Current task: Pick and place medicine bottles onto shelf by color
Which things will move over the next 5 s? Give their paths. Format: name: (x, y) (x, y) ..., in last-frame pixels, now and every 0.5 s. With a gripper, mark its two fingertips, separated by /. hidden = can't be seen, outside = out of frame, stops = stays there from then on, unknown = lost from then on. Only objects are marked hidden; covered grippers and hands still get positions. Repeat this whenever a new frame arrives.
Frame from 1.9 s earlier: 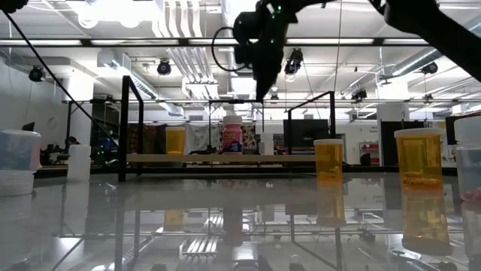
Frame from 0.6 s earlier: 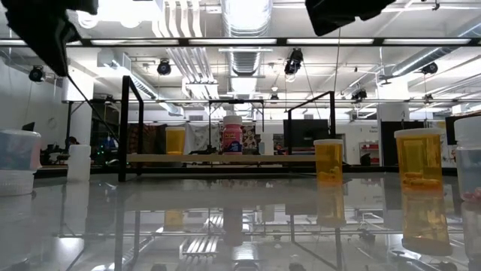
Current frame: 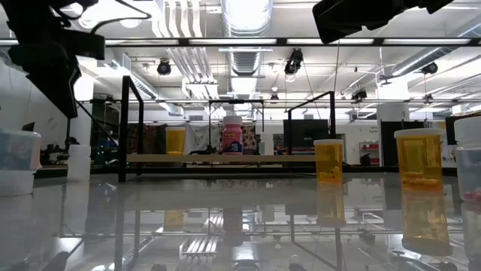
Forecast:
white pill bottle: (79, 163) (79, 163) (79, 163) (79, 163) (72, 152) (88, 106) (119, 38) (156, 55) (194, 94) (196, 118) (190, 130)
robot's left gripper: (74, 114)/(72, 115) (83, 127)/(77, 130) (83, 142)/(79, 148) (82, 149)/(77, 157) (81, 146)/(78, 150) (55, 94)/(51, 91) (108, 27)/(108, 14) (197, 29)/(196, 18) (205, 86)/(209, 85) (189, 118)/(195, 120) (185, 121)/(191, 124)
robot's right gripper: (325, 21)/(325, 21) (328, 29)/(328, 29) (333, 41)/(333, 41) (335, 44)/(335, 44) (335, 44)/(335, 44) (335, 44)/(335, 44) (349, 60)/(349, 60) (368, 38)/(368, 38) (378, 10)/(378, 10) stops

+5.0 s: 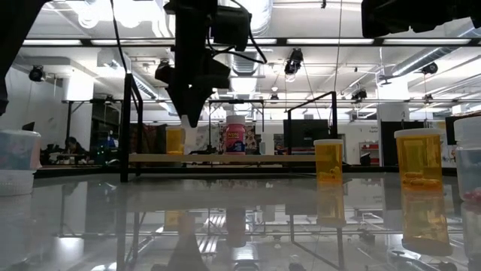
white pill bottle: (189, 130) (183, 139) (183, 139) (183, 139) (183, 139) (183, 139) (183, 139) (182, 139) (179, 139) stops
robot's left gripper: (185, 121)/(191, 124) (178, 129)/(184, 132) (179, 128)/(186, 132) (173, 112)/(182, 116) (183, 112)/(184, 113) (186, 120)/(186, 120) (185, 120)/(185, 120) (180, 121)/(180, 121) (173, 120)/(173, 121) (198, 83)/(198, 83) (225, 9)/(225, 8)
robot's right gripper: (380, 10)/(380, 11) (380, 11)/(380, 11) (381, 12)/(381, 12) (381, 12)/(381, 12) (381, 14)/(381, 14) (381, 14)/(381, 14) (381, 15)/(381, 15) (381, 15)/(381, 15) (381, 15)/(381, 15) (368, 17)/(368, 17) (324, 35)/(315, 41)

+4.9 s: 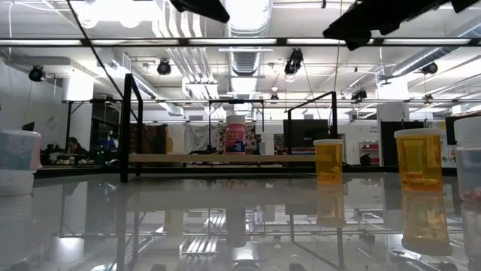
amber pill bottle: (328, 161) (328, 161) (328, 161) (328, 161) (328, 158) (306, 121) (282, 104) (280, 120) (283, 135) (282, 139) (281, 140)
robot's left gripper: (228, 19)/(228, 19) outside outside outside outside outside outside outside outside stops
robot's right gripper: (331, 29)/(325, 34) (322, 81)/(309, 83) (329, 134)/(312, 132) (333, 152)/(317, 148) (331, 149)/(320, 147) (310, 112)/(302, 114) (280, 88)/(276, 89) (281, 119)/(276, 117) (283, 128)/(279, 127) (282, 128)/(277, 127) (280, 112)/(276, 111)

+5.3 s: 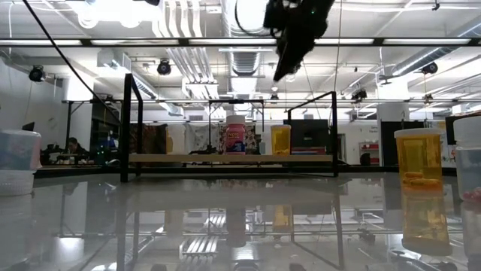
clear bottle with white cap: (14, 163) (14, 163) (14, 163) (14, 163) (14, 163) (12, 163) (6, 163) (1, 163) (25, 153) (60, 139) hidden
robot's left gripper: outside outside outside (124, 32)/(124, 32) (39, 64)/(32, 59) (29, 124)/outside (24, 140)/outside (14, 141)/outside (5, 142)/outside (134, 69)/(136, 68) outside
robot's right gripper: (278, 74)/(273, 78) (289, 28)/(277, 37) (305, 18)/(291, 25) (322, 28)/(306, 32) (328, 37)/(310, 40) (328, 38)/(311, 42) (328, 39)/(311, 43) (329, 40)/(311, 44) (329, 40)/(311, 44) (329, 40)/(311, 44) outside

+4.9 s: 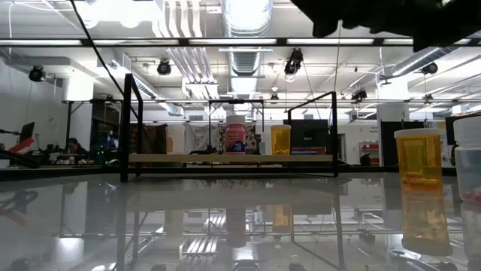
clear bottle with white cap: hidden hidden hidden hidden hidden (241, 5) (242, 47) (230, 98) hidden hidden hidden
robot's right gripper: outside outside outside outside outside outside (239, 41)/(237, 43) (222, 93)/(223, 94) (223, 130)/(225, 130) (228, 138)/(229, 138) (230, 134)/(233, 136)

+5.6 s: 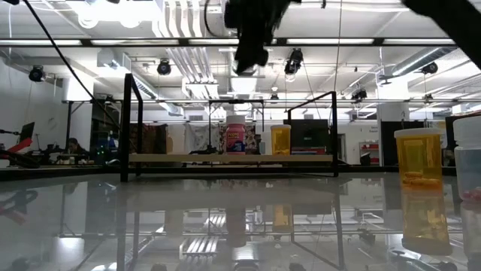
amber pill bottle: (419, 160) (419, 160) (419, 160) (419, 160) (419, 160) (419, 160) (393, 123) (367, 87) (289, 48) (240, 51) (220, 67)
robot's right gripper: (238, 61)/(237, 71) (269, 13)/(258, 34) (368, 52)/(355, 68) (424, 107)/(401, 114) (434, 117)/(405, 124) (444, 153)/(407, 154) (426, 142)/(404, 145) (373, 69)/(360, 82) (290, 35)/(289, 48) (237, 36)/(243, 45) (206, 69)/(214, 74)

